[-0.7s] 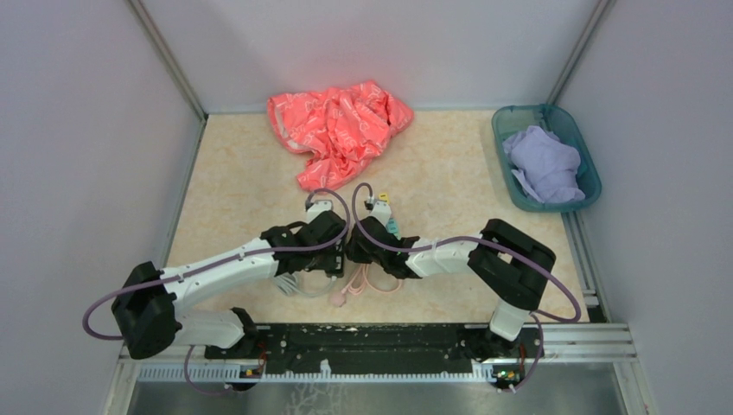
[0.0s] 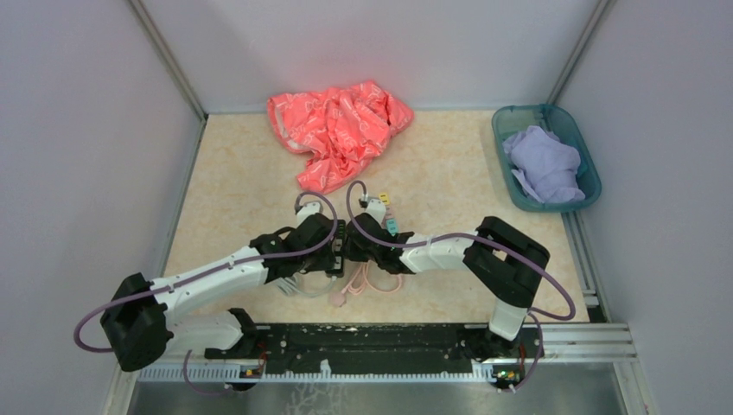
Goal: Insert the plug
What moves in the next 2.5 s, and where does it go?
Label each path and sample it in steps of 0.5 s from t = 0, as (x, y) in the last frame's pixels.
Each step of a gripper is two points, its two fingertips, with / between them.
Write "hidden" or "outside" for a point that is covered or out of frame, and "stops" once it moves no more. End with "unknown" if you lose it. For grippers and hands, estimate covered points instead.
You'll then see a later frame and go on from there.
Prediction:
robot's left gripper: (325, 264)/(334, 263) (326, 261)/(336, 260) (310, 263)/(337, 260) (285, 225)/(317, 219) (242, 201)/(277, 195) (223, 207)/(259, 198)
robot's right gripper: (342, 249)/(345, 249) (343, 248)/(345, 248) (342, 248)/(347, 249) (350, 219)/(371, 217) (438, 180)/(477, 183) (471, 187)/(515, 193)

